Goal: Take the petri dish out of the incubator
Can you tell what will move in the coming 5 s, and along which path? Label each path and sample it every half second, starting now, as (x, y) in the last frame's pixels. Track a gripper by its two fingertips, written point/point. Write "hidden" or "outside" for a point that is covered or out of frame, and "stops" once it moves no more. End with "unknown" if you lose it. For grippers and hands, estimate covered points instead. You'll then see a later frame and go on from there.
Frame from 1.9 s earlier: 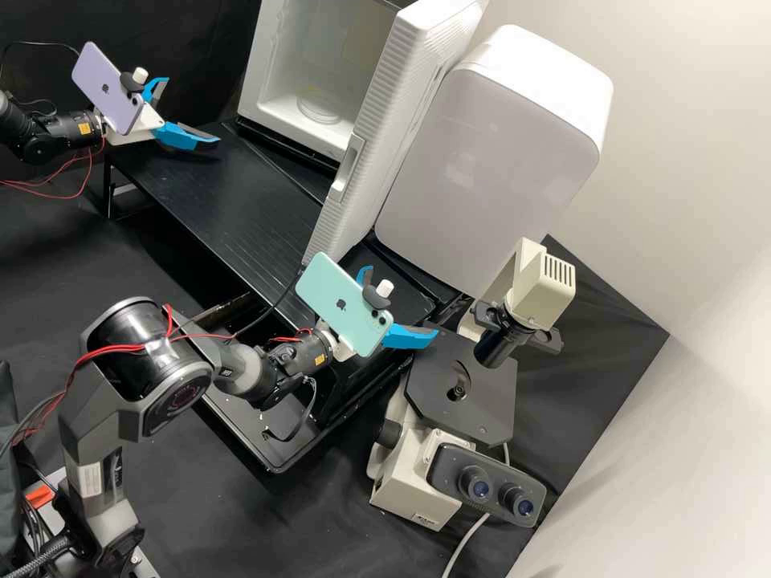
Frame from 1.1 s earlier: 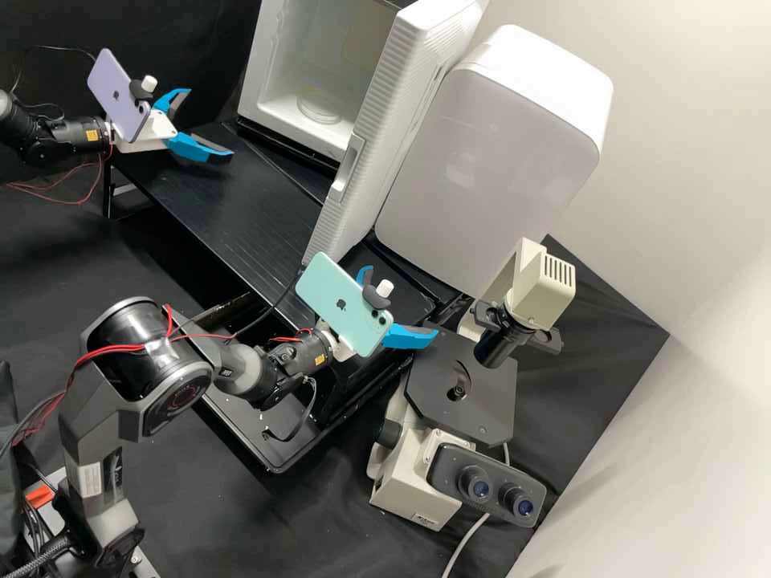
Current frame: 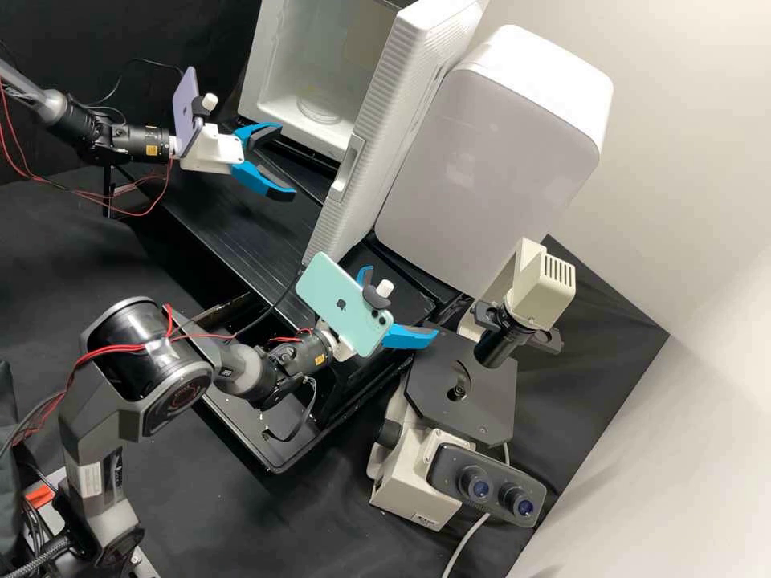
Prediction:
robot's left gripper: (285, 191)/(271, 132) (296, 168)/(269, 114) (312, 154)/(281, 104) (308, 141)/(268, 95) (319, 131)/(272, 80) (321, 132)/(270, 80) (323, 127)/(268, 84) (319, 132)/(264, 89) (313, 132)/(256, 89) (293, 131)/(242, 79) (281, 170)/(240, 114)

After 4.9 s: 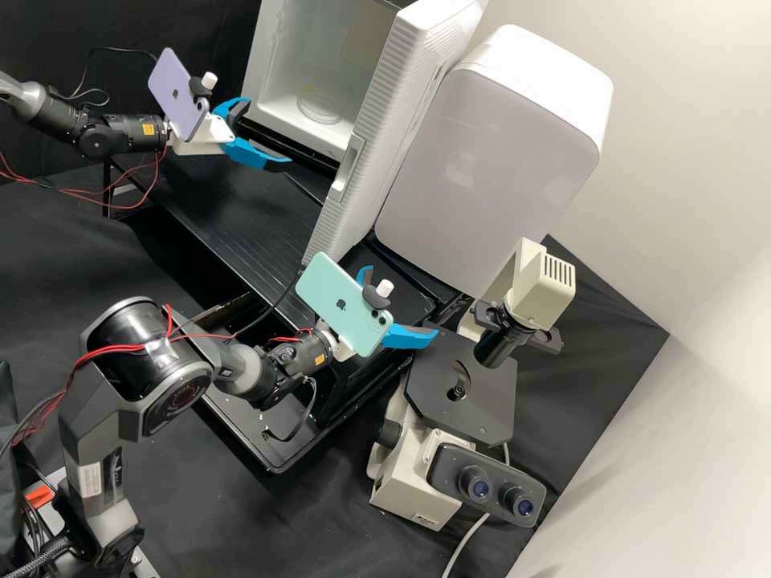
robot's left gripper: (283, 163)/(239, 108) (295, 182)/(265, 121) (312, 143)/(266, 90) (323, 123)/(269, 74) (326, 123)/(272, 76) (333, 126)/(275, 86) (337, 125)/(276, 88) (343, 132)/(283, 90) (345, 135)/(285, 94) (343, 138)/(283, 96) (329, 124)/(303, 106)

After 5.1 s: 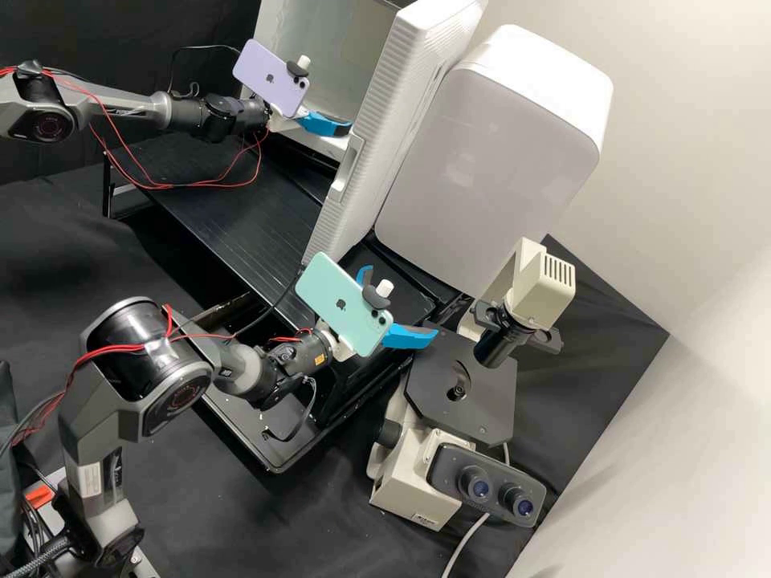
robot's left gripper: (329, 124)/(303, 106) (330, 122)/(304, 104) (331, 120)/(304, 102) (331, 120)/(304, 102) (331, 120)/(304, 102) (331, 120)/(304, 102) (329, 118)/(302, 101) (329, 119)/(302, 101) (327, 121)/(301, 103) (339, 126)/(316, 106) (348, 124)/(326, 103)

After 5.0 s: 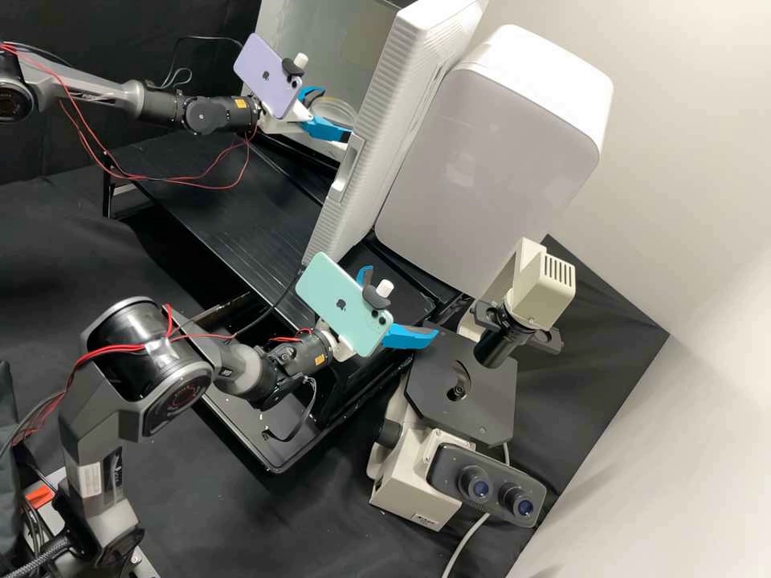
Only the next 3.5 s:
clear petri dish: (331, 114) (316, 160) (292, 166) (266, 194) (255, 205) stops
robot's left gripper: (348, 124)/(326, 103) (331, 173)/(316, 148) (303, 179)/(290, 153) (275, 205)/(263, 180) (263, 218)/(253, 193) (263, 218)/(252, 194) (262, 233)/(237, 180) (259, 238)/(237, 182)

